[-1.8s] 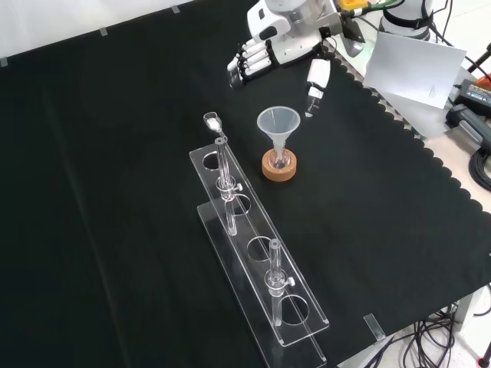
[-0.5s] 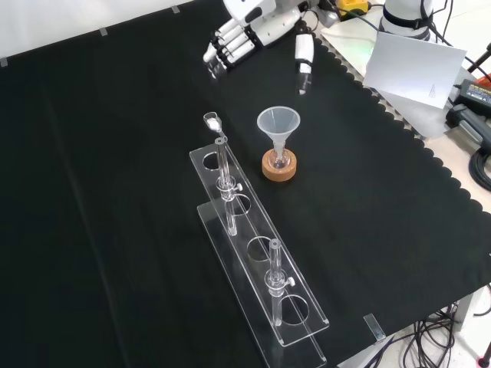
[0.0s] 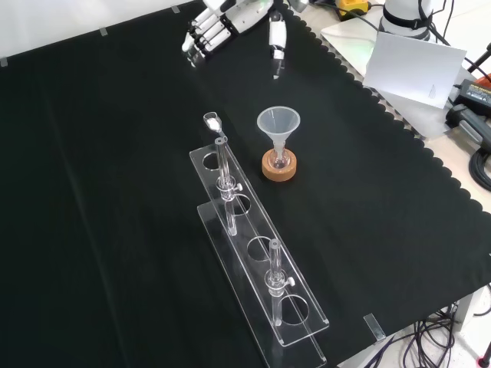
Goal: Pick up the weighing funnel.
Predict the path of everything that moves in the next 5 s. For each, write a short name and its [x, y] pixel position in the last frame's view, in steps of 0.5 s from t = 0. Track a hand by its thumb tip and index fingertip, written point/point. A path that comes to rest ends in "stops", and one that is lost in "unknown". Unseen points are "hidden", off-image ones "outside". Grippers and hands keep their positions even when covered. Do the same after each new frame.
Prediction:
white five-fingered robot hand: [275, 77]/[195, 66] [264, 81]/[186, 71] [261, 86]/[187, 77] [260, 91]/[189, 85] [253, 94]/[186, 92] [244, 98]/[180, 98] [241, 102]/[179, 104] [241, 106]/[184, 109] [244, 111]/[194, 114] [244, 112]/[197, 115] [242, 114]/[197, 118]

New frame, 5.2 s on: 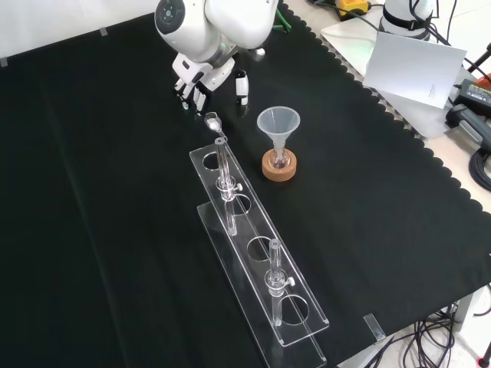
white five-fingered robot hand: [242, 116]/[197, 120] [239, 118]/[196, 122] [238, 119]/[195, 124] [239, 120]/[196, 125] [238, 122]/[196, 128] [234, 125]/[195, 131] [232, 122]/[198, 128] [232, 123]/[200, 127] [233, 125]/[201, 128] [234, 127]/[202, 129] [236, 130]/[205, 129]

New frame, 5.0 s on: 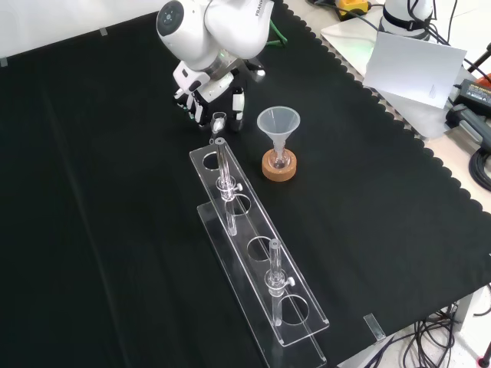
glass weighing funnel with white powder: [218, 125] [226, 125] [227, 125] [227, 125] [227, 125] [228, 125] [228, 123] [227, 121] [226, 116] [225, 111] [224, 105]
white five-fingered robot hand: [236, 130]/[204, 130] [240, 127]/[213, 123] [240, 127]/[215, 123] [240, 127]/[216, 123] [240, 128]/[217, 123] [240, 128]/[219, 123] [240, 126]/[219, 121] [240, 123]/[218, 118] [239, 119]/[217, 113] [239, 113]/[216, 107] [239, 107]/[216, 100]

